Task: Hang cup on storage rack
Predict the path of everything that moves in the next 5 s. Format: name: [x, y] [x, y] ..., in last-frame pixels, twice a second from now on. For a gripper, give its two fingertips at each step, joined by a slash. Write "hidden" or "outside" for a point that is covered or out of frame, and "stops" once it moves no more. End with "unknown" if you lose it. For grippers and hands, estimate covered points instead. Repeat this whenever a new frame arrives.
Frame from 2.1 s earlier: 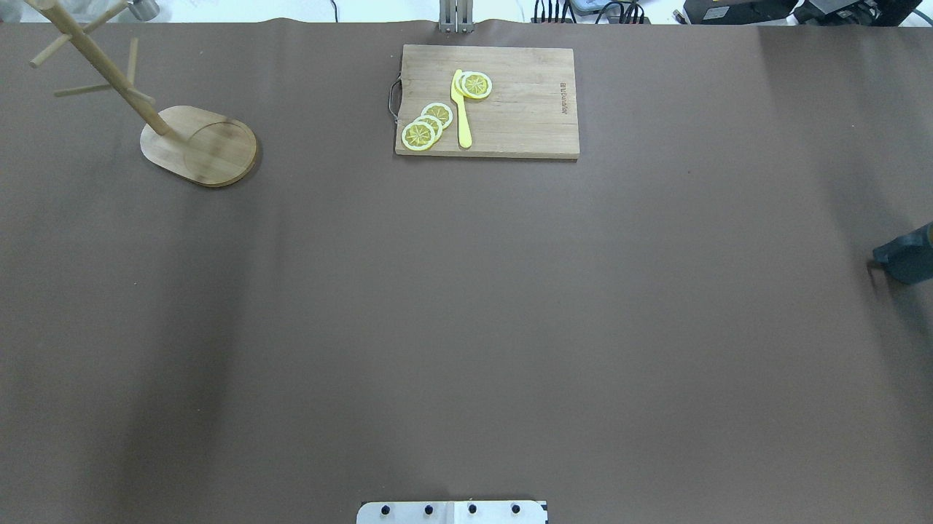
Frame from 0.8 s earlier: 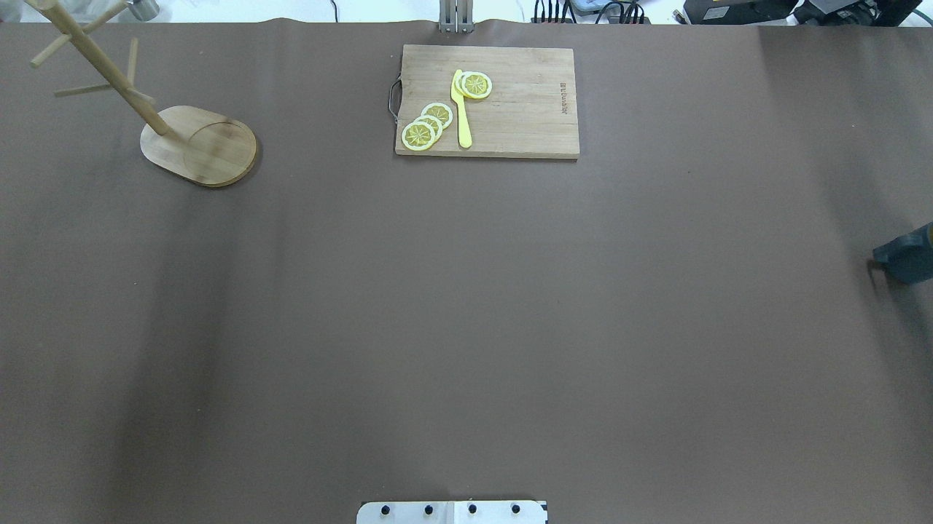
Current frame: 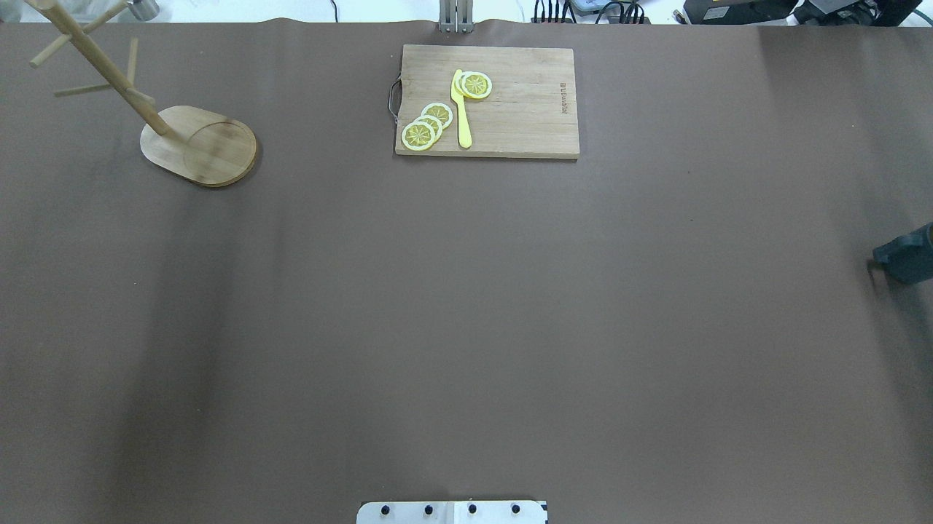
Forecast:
dark teal cup: [911, 255] [911, 255] [910, 247] [905, 223] [903, 165] [818, 59] [604, 78] [468, 175] [425, 215] [413, 235] [413, 240]
robot's right gripper: outside outside outside outside outside [885, 32]/[888, 33] [625, 67]/[628, 67] [487, 163]/[489, 162] [449, 214]/[451, 213] [442, 220]/[444, 220] [437, 226]/[446, 222]

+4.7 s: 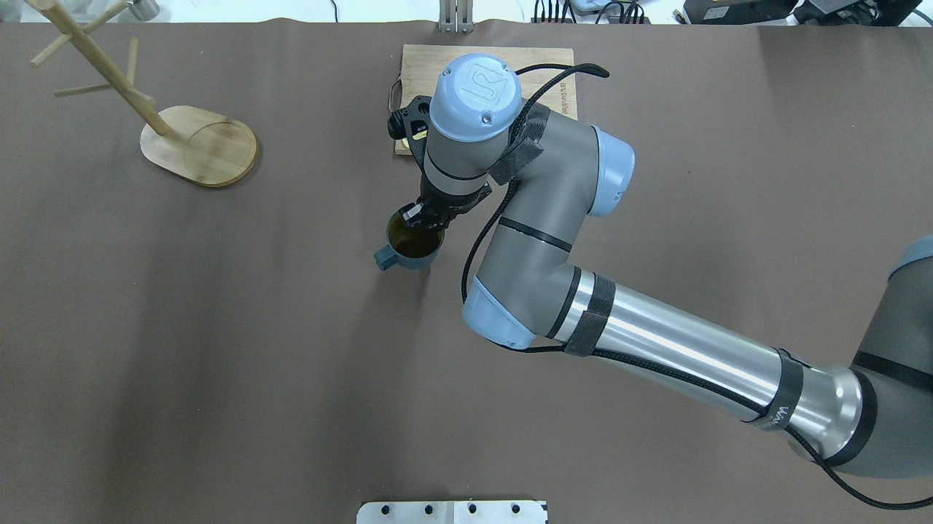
dark teal cup: [413, 239] [413, 240] [413, 242] [413, 242] [413, 242] [413, 242] [413, 242] [413, 242] [413, 242] [414, 237] [415, 203]
robot's left gripper: outside outside outside outside [133, 90]/[161, 118] [303, 163]/[326, 200] [326, 192]/[346, 230] [358, 223]/[376, 262] [374, 231]/[393, 271] [383, 243]/[393, 262] [391, 230]/[396, 238]
robot's right gripper: [441, 224]/[443, 223] [424, 226]/[451, 214] [426, 162]/[482, 150] [527, 110]/[582, 108] [597, 96]/[651, 95] [609, 94]/[662, 92] stops

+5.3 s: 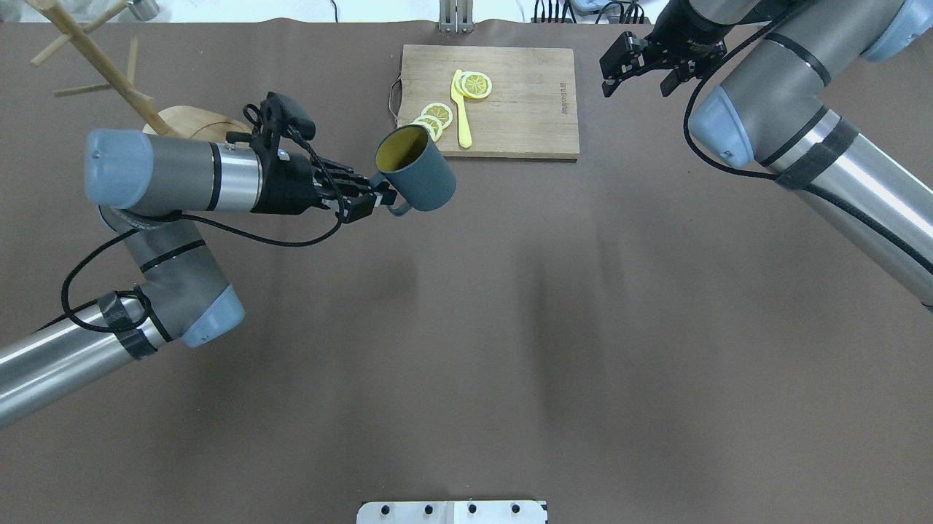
dark teal cup: [414, 170] [339, 83] [246, 38] [170, 16] hidden hidden hidden [141, 1] [137, 3] [131, 14] [158, 34]
robot's left gripper: [385, 188]/[391, 195] [330, 101]/[335, 98] [244, 78]/[239, 68] [173, 55]/[162, 43] [155, 6]/outside outside outside [150, 7]/outside [143, 14]/[132, 1] [140, 37]/[128, 24] [161, 59]/[151, 46]
robot's right gripper: [608, 92]/[662, 91] [634, 68]/[688, 70] [686, 44]/[742, 49] [723, 34]/[779, 42] [721, 31]/[779, 39] [719, 29]/[777, 37] [718, 29]/[775, 37] stops

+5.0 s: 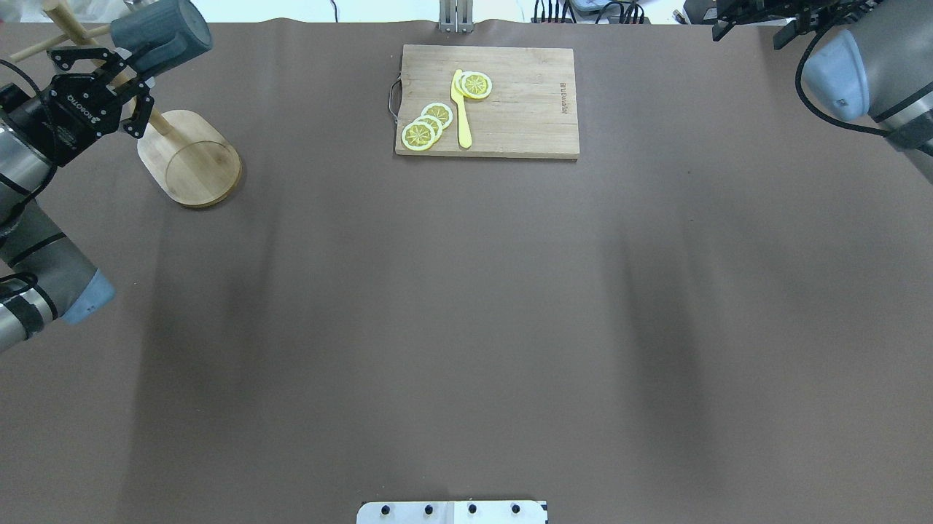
dark teal cup: [159, 35] [136, 23] [119, 18] [120, 20] [127, 28] [133, 39] stops
robot's left gripper: [161, 59]/[150, 46] [133, 45]/[121, 32] [117, 39]/[105, 26] [119, 41]/[107, 28] [121, 42]/[108, 27] [131, 58]/[91, 12] [109, 66]/[54, 6] [50, 74]/outside outside outside outside
robot's right gripper: [718, 36]/[775, 43] [718, 37]/[775, 44] [718, 39]/[775, 46] [716, 42]/[773, 48] [713, 43]/[770, 49] [710, 43]/[768, 49] [711, 44]/[768, 50] [716, 51]/[773, 57] [735, 71]/[792, 76] [766, 80]/[825, 84] [804, 84]/[864, 87]

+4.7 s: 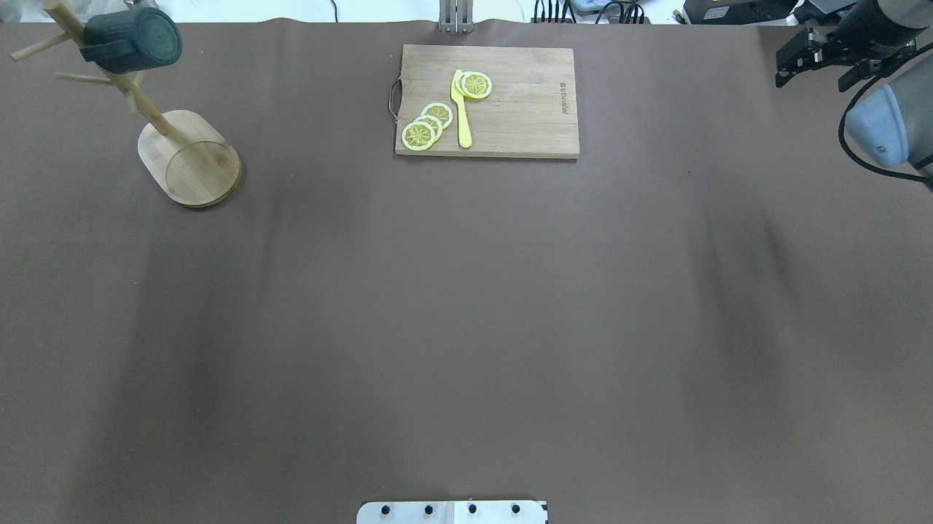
robot's right gripper: [784, 83]/[843, 86] [834, 87]/[895, 90] [925, 128]/outside outside outside outside outside outside outside outside outside

